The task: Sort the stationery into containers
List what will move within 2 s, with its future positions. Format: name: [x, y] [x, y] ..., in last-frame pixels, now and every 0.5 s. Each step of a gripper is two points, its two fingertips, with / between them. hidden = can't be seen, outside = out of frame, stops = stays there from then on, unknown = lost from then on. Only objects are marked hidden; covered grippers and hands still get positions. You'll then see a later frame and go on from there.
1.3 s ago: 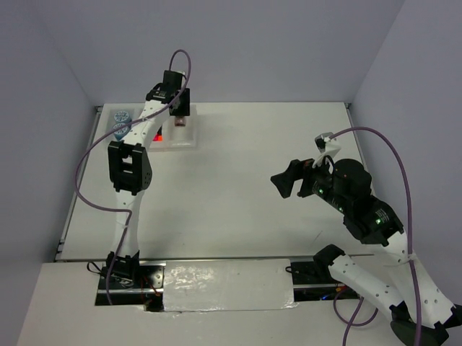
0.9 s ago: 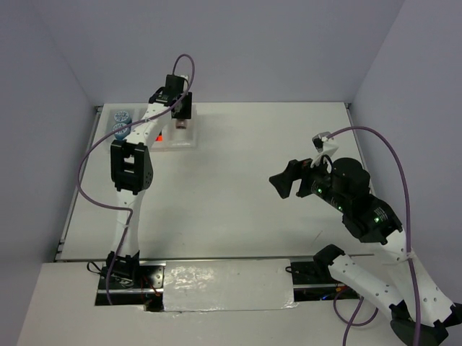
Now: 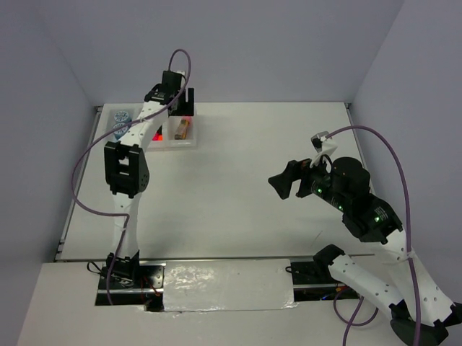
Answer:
robot's left gripper: [170, 112]/[190, 112] [129, 111]/[157, 104] [87, 181]/[117, 173] [73, 206]/[104, 195] [82, 200]/[112, 190]
robot's right gripper: [269, 178]/[292, 171] [286, 167]/[312, 159] [326, 177]/[357, 171] [329, 189]/[359, 184] [322, 188]/[351, 185]

